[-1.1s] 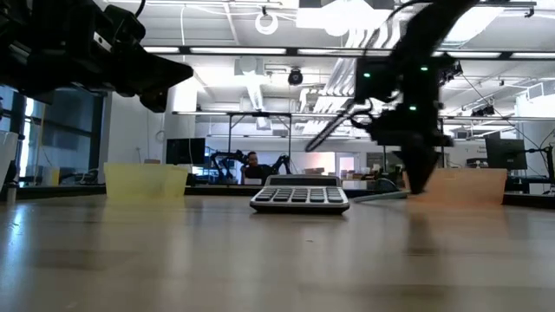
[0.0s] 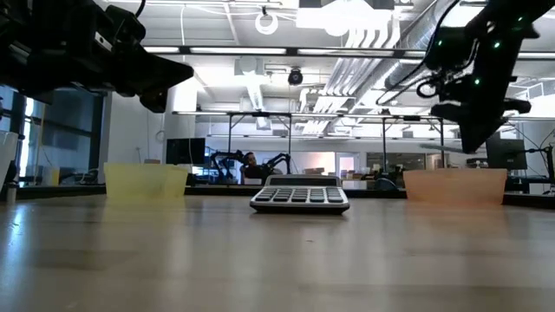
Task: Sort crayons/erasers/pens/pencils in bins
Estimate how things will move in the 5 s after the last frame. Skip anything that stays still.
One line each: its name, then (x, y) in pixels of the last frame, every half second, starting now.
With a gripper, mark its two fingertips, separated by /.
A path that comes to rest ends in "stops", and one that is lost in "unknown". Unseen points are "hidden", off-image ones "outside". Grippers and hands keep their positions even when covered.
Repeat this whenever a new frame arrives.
robot's left gripper: (192, 71)/(192, 71) (192, 71)/(192, 71) (190, 64)/(190, 64) (170, 49)/(170, 49) (155, 41)/(155, 41) (145, 45)/(145, 45) (144, 43)/(144, 43) (148, 45)/(148, 45) (150, 58)/(150, 58) (150, 79)/(150, 79) (150, 85)/(150, 85)
robot's right gripper: (468, 151)/(470, 151) (464, 178)/(467, 178) (465, 182)/(473, 181) (445, 153)/(448, 153) (389, 110)/(389, 110) (400, 68)/(400, 68) (432, 39)/(432, 39) (422, 69)/(422, 69) (421, 78)/(421, 78) (420, 89)/(420, 89) (420, 97)/(420, 97)

